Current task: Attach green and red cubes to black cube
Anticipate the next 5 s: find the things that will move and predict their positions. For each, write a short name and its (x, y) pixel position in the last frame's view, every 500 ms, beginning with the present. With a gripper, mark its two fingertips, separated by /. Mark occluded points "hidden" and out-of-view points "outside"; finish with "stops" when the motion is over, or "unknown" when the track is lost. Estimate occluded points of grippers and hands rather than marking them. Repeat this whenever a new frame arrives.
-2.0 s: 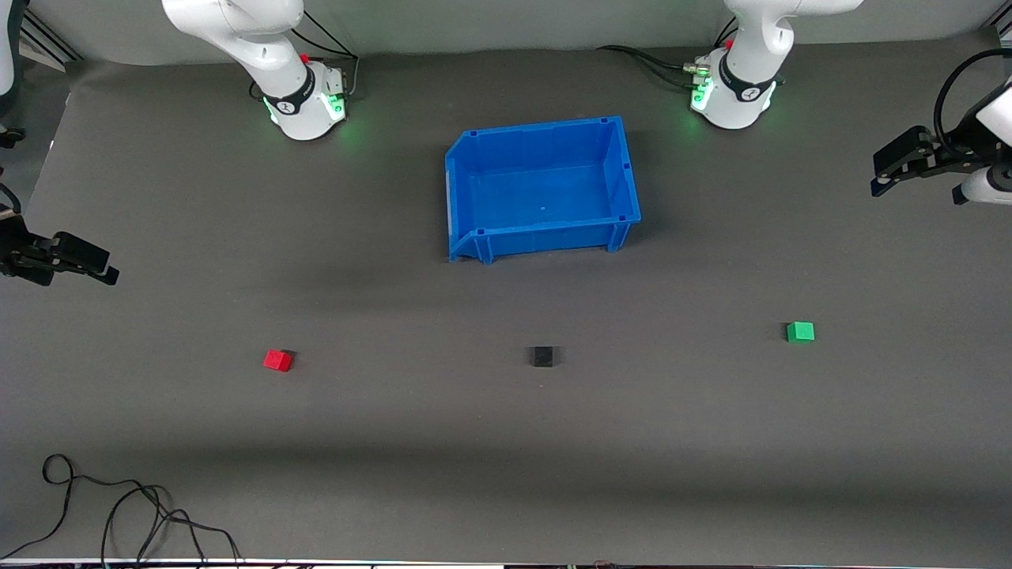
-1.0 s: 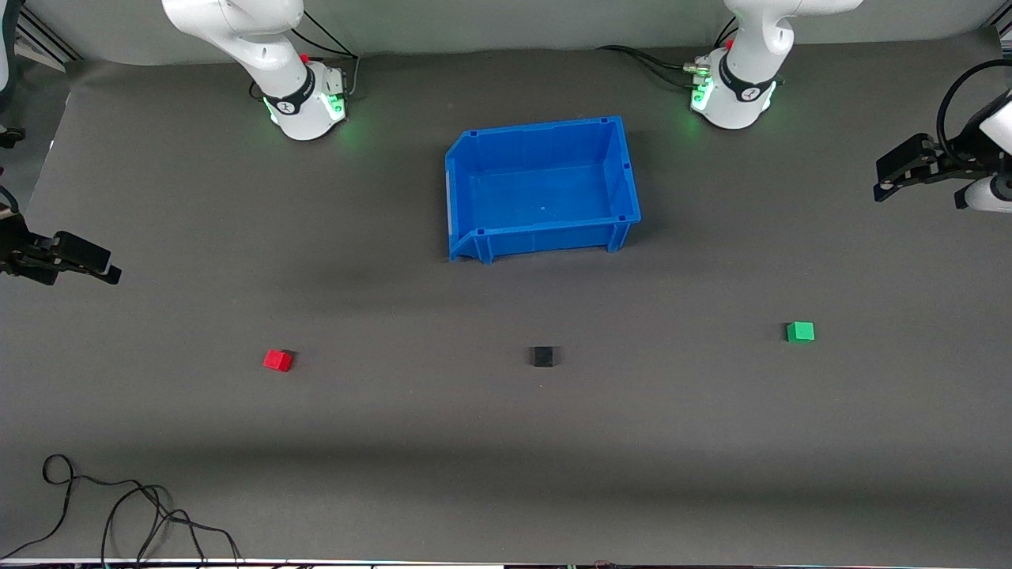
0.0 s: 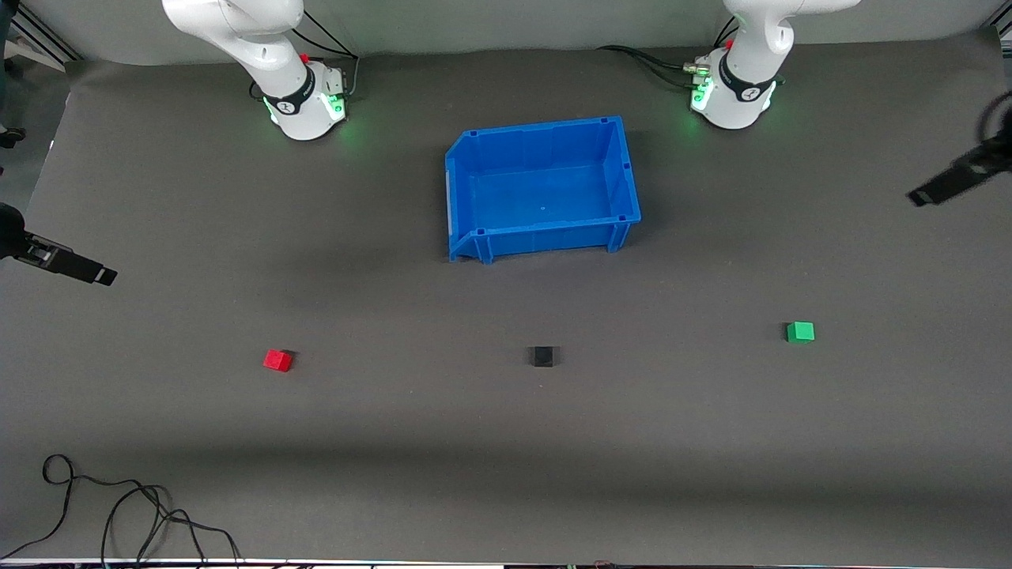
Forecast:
green cube: (800, 332) (800, 332) (800, 332) (800, 332) (800, 332) (800, 332) (800, 332) (803, 337) (777, 346) (719, 358) (646, 361)
robot's left gripper: (920, 198)/(972, 162) (1000, 210)/(1006, 153) (933, 259)/(922, 204) (872, 305)/(861, 257) (839, 331)/(831, 288) (821, 343)/(815, 303) (811, 358)/(803, 318) (802, 351)/(798, 330) (807, 356)/(804, 340) (752, 372)/(750, 354) (640, 373)/(641, 356)
robot's right gripper: (65, 259)/(112, 279) (110, 254)/(134, 299) (161, 272)/(173, 322) (197, 309)/(199, 358) (230, 327)/(232, 373) (247, 338)/(246, 381) (284, 339)/(280, 381) (280, 338)/(275, 379) (279, 343)/(275, 378) (278, 352)/(276, 370) (287, 354)/(286, 372)

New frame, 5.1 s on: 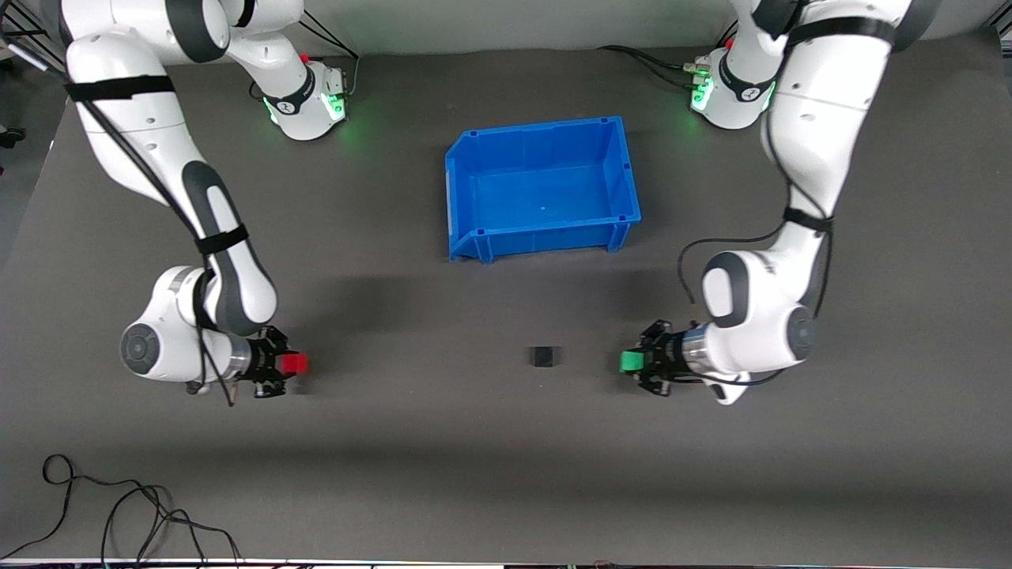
red cube: (294, 364) (346, 372) (391, 372) (434, 369) (477, 366) (500, 362) (506, 366) stops
green cube: (631, 360) (597, 362) (579, 362) (566, 362) (553, 362) stops
robot's left gripper: (628, 373)/(629, 356) (590, 374)/(591, 358) (574, 371)/(574, 355) (558, 367)/(558, 350) (549, 372)/(547, 355) (543, 377)/(540, 354) (561, 396)/(556, 354) (621, 393)/(629, 350) (719, 363)/(745, 323) (800, 325)/(846, 299) (838, 290)/(898, 280)
robot's right gripper: (294, 355)/(293, 374) (341, 367)/(339, 387) (397, 366)/(394, 385) (444, 367)/(443, 386) (480, 361)/(479, 380) (498, 355)/(497, 374) (502, 361)/(501, 379) (504, 365)/(503, 383) (504, 364)/(503, 386) (499, 360)/(495, 403) (400, 343)/(398, 398)

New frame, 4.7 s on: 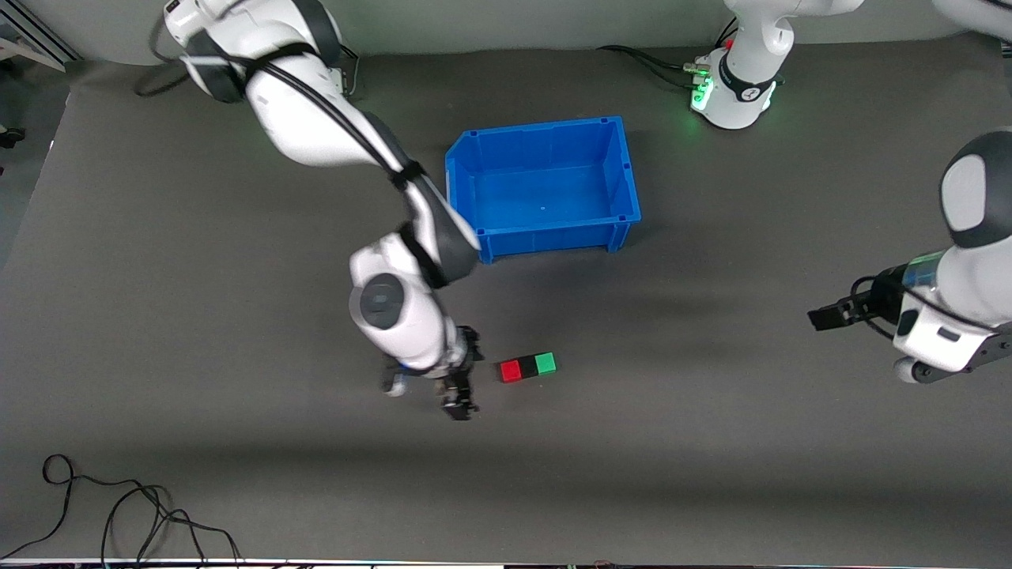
robot's left gripper: (814, 316)/(867, 298) (852, 270)/(916, 264) (878, 230)/(947, 230) stops
robot's right gripper: (477, 361)/(472, 408) (363, 327)/(365, 384) (217, 285)/(233, 339) (106, 267)/(143, 298) (54, 288)/(106, 302) (94, 293)/(145, 302) (96, 286)/(146, 295) (94, 286)/(145, 295) (86, 262)/(138, 270) (81, 258)/(134, 266) (96, 265)/(148, 272)

